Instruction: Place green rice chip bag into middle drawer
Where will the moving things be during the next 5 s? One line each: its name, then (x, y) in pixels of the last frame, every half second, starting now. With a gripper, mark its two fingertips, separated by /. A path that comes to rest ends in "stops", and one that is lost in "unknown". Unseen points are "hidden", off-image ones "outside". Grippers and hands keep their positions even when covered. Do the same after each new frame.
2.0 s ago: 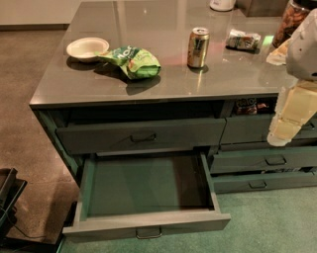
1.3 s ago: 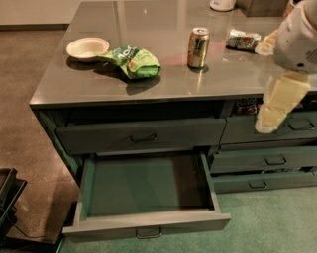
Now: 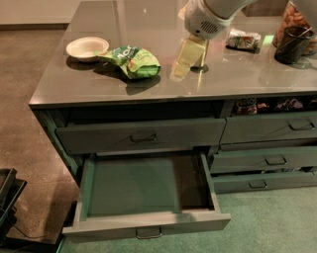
robot gripper: (176, 78)/(180, 16) (173, 77)/(178, 17) (166, 73)/(175, 21) (156, 67)/(168, 24) (147, 65)/(162, 27) (140, 61)/(157, 25) (135, 58)/(154, 20) (129, 57)/(149, 20) (124, 60)/(144, 24) (119, 66)/(140, 31) (115, 71)/(136, 39)

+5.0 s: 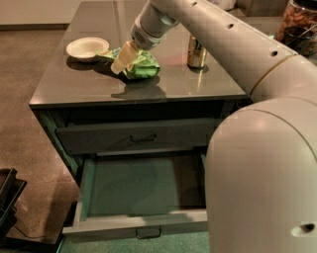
green rice chip bag: (131, 62) (129, 62) (128, 60) (128, 60) (129, 62) (139, 71) (150, 76) (146, 78) (141, 87) (143, 109) (148, 139)
robot gripper: (115, 71)/(136, 39) (121, 78)/(136, 53) (128, 81)/(136, 63) (131, 81)/(136, 69) (136, 83)/(141, 73) (152, 92)/(156, 82) (166, 99)/(169, 88) (163, 101)/(166, 89) (165, 110)/(166, 97) (174, 131)/(175, 117) (183, 161)/(182, 145)

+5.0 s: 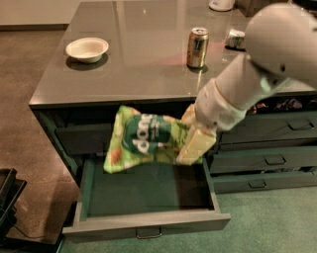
green rice chip bag: (148, 139) (153, 158) (155, 167) (156, 170) (157, 178) (158, 184) (158, 183) (153, 181) (148, 179) (149, 184) (149, 182)
robot gripper: (183, 161)/(182, 145) (182, 179)/(181, 164) (181, 186)/(180, 172) (180, 190)/(179, 176) (178, 195)/(177, 182) (176, 200)/(175, 188) (175, 198)/(174, 187) (171, 196)/(170, 185) (166, 193)/(165, 183) (167, 197)/(166, 186) (166, 196)/(165, 180)

